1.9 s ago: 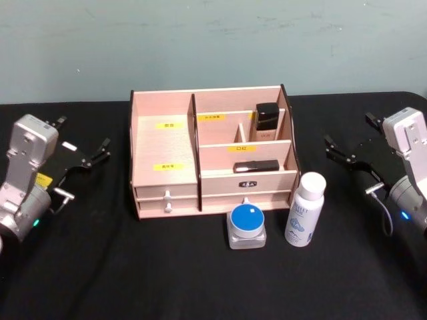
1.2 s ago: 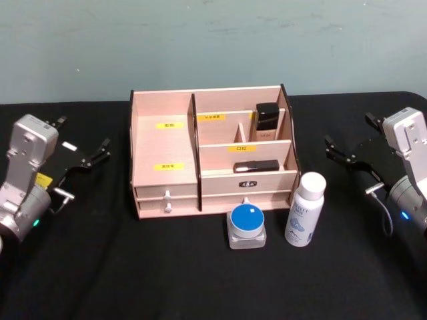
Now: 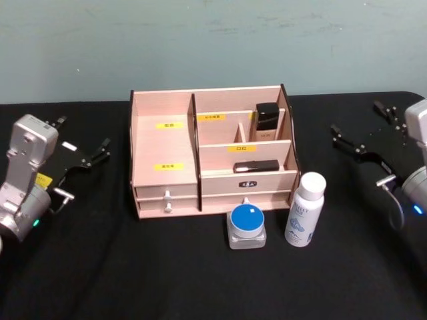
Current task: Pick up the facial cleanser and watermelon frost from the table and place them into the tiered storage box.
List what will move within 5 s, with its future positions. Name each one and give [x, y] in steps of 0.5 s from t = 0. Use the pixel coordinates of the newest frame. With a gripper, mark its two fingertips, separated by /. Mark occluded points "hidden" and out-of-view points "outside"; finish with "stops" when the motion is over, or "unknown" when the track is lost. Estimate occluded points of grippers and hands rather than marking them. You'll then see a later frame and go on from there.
white bottle: [305, 209] [305, 209] [305, 209] [305, 209] [305, 209] [305, 209] [305, 209] [305, 209] [304, 210] [306, 209] [301, 191]
robot's right gripper: [336, 128]/[376, 106] [342, 128]/[385, 102] [334, 173]/[376, 141] [314, 209]/[350, 180] [304, 221]/[338, 194] [293, 217]/[325, 191] [283, 213]/[314, 188] [284, 211]/[312, 188] [289, 207]/[308, 191] [290, 206]/[309, 191] [297, 197]/[316, 182]

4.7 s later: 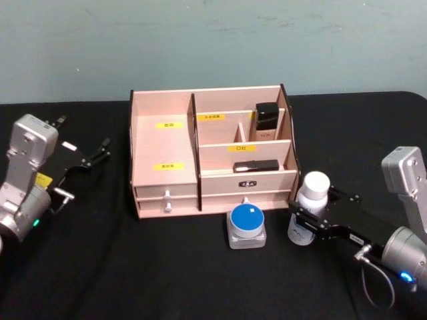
white bottle: [308, 209] [296, 180] [284, 151] [250, 119] [233, 105] [227, 102] [227, 106] [225, 116] [222, 122] [218, 123] [219, 121]
robot's right gripper: [294, 204]/[313, 189] [297, 190]/[316, 174] [269, 150]/[289, 132] [234, 115]/[253, 98] [214, 99]/[234, 83] [212, 97]/[231, 82] [212, 102]/[231, 88] [212, 114]/[230, 100] [210, 121]/[228, 107] [206, 123]/[234, 102] [214, 126]/[245, 99]

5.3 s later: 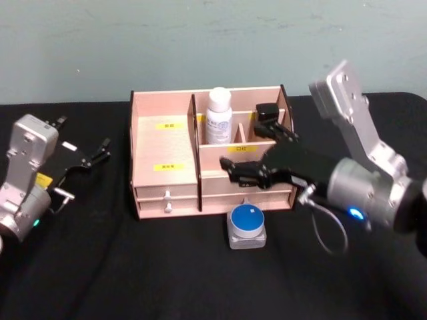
robot's right gripper: [225, 163]/[258, 131] [250, 230]/[285, 196] [257, 249]/[291, 219] [245, 247]/[278, 218] [238, 242]/[270, 212] [238, 237]/[269, 208] [234, 232]/[265, 204] [230, 232]/[261, 204] [231, 231]/[260, 204] [234, 228]/[257, 207] [234, 228]/[256, 207]

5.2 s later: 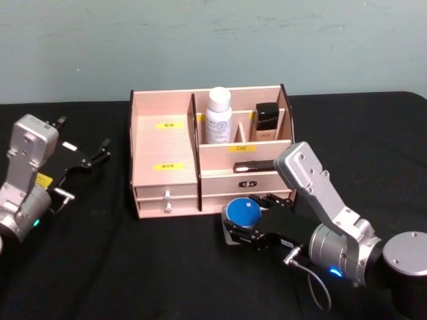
clear jar with blue lid: [242, 221] [208, 196] [174, 172] [168, 153] [169, 146] stops
robot's right gripper: [230, 223]/[253, 201] [193, 203]/[216, 176] [156, 175]/[179, 149] [155, 154]/[178, 131] [157, 146]/[180, 124] [156, 148]/[179, 127] [153, 152]/[184, 123] [163, 130]/[198, 99] [244, 91]/[288, 61] [329, 96]/[380, 72] [357, 130]/[405, 114]

